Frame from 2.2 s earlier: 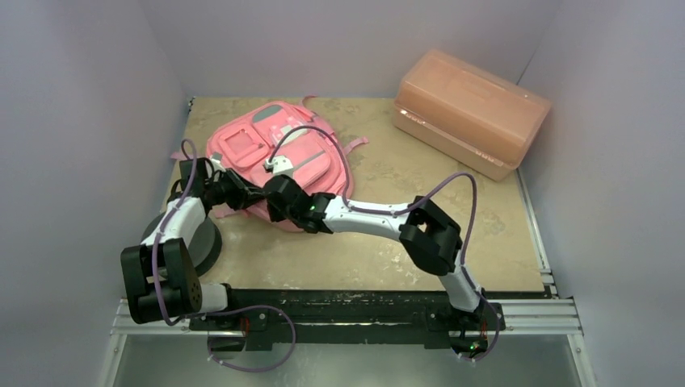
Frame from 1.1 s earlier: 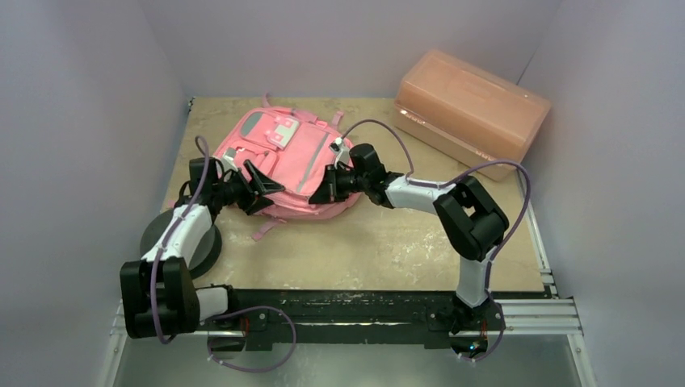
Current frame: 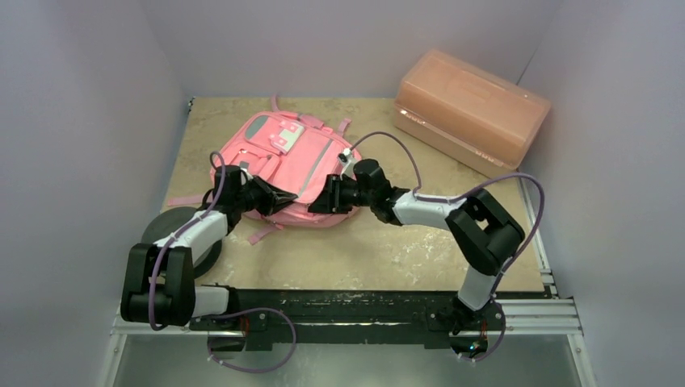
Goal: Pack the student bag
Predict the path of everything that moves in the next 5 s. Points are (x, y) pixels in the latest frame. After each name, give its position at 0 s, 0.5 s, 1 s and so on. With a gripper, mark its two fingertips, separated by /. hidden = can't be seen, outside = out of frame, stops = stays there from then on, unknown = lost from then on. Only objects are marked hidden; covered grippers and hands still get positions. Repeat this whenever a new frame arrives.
robot's left gripper: (295, 197)/(295, 197) (295, 198)/(295, 197) (295, 197)/(295, 197) (294, 197)/(294, 197) (289, 196)/(289, 196) (272, 202)/(272, 201) (275, 200)/(275, 200) stops
robot's right gripper: (308, 210)/(316, 210) (303, 209)/(318, 202) (305, 208)/(317, 203) (305, 208)/(306, 207) (303, 208)/(303, 208) (322, 213)/(322, 213) (281, 229)/(293, 221) (275, 221)/(288, 215) (277, 222)/(289, 217) (277, 220)/(289, 215) (278, 210)/(289, 208)

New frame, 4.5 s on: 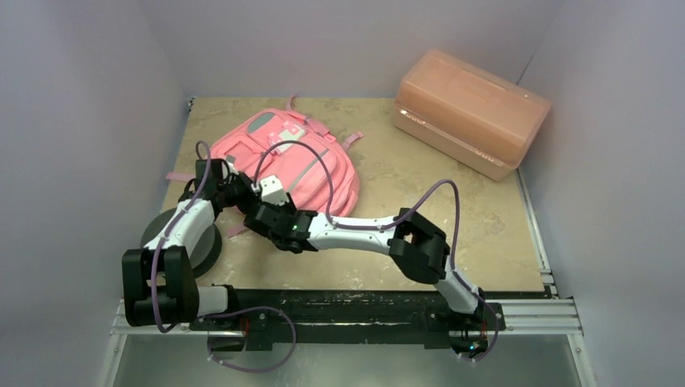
robot's left gripper: (276, 199)/(277, 199) (276, 196)/(276, 196) (277, 198)/(277, 197) (274, 198)/(274, 198) (270, 203)/(278, 192) (278, 209)/(292, 203) (286, 215)/(294, 212) (286, 216)/(291, 215) (288, 213)/(289, 213) (315, 216)/(315, 216) (276, 209)/(293, 204)
robot's right gripper: (277, 218)/(289, 213) (279, 210)/(289, 207) (288, 210)/(288, 210) (306, 205)/(306, 205) (290, 210)/(301, 204) (310, 193)/(321, 189) (320, 197)/(329, 194) (337, 183)/(348, 183) (337, 189)/(342, 189) (328, 199)/(329, 199) (319, 200)/(331, 198)

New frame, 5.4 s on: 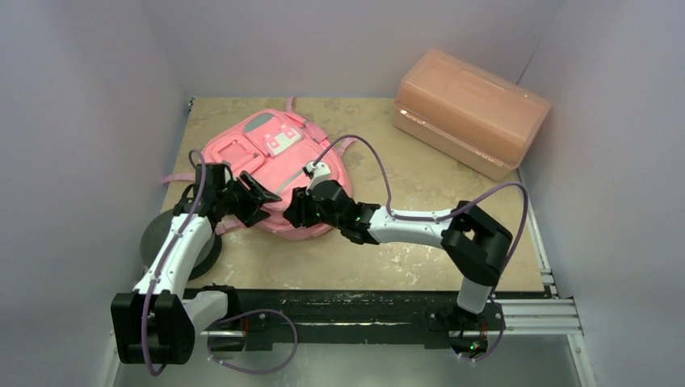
pink backpack: (277, 172) (277, 172) (277, 172) (275, 173) (274, 171) (272, 168) (269, 168) (268, 167) (266, 164) (268, 162) (271, 162)
robot's left gripper: (270, 213)/(279, 199) (275, 212)/(281, 201) (276, 213)/(276, 213) (261, 211)/(261, 211) (257, 206)/(257, 206) (256, 200)/(257, 199) (252, 202)/(272, 192) (286, 210)/(306, 216) (278, 205)/(302, 225) (276, 189)/(298, 217) (281, 166)/(282, 167)
robot's right gripper: (285, 213)/(295, 209) (280, 217)/(288, 214) (290, 218)/(290, 218) (326, 188)/(326, 188) (330, 169)/(330, 169) (323, 153)/(324, 151) (334, 158)/(359, 150) (312, 220)/(326, 228) (308, 211)/(308, 211) (303, 188)/(304, 188) (309, 144)/(315, 155)

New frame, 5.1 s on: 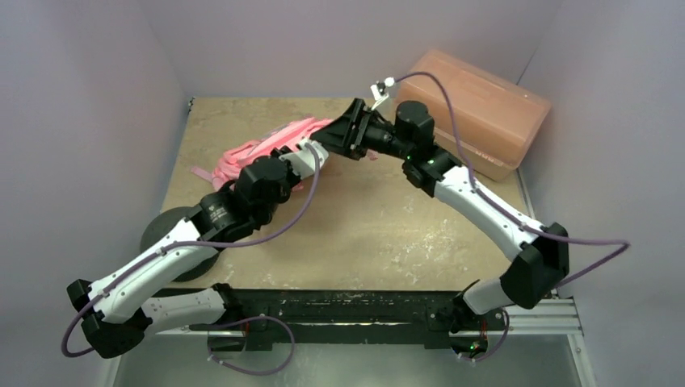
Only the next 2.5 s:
pink backpack: (272, 161) (280, 158) (298, 161) (306, 167) stops
robot's left gripper: (278, 157)/(280, 159) (272, 98)/(275, 100) (280, 103)/(283, 104) (271, 124)/(295, 130) (263, 131)/(294, 141) (135, 144)/(176, 153)
robot's right gripper: (314, 133)/(323, 143) (393, 106)/(422, 107) (370, 147)/(400, 148) (346, 167)/(373, 165) (353, 163)/(380, 159) (425, 122)/(462, 125)

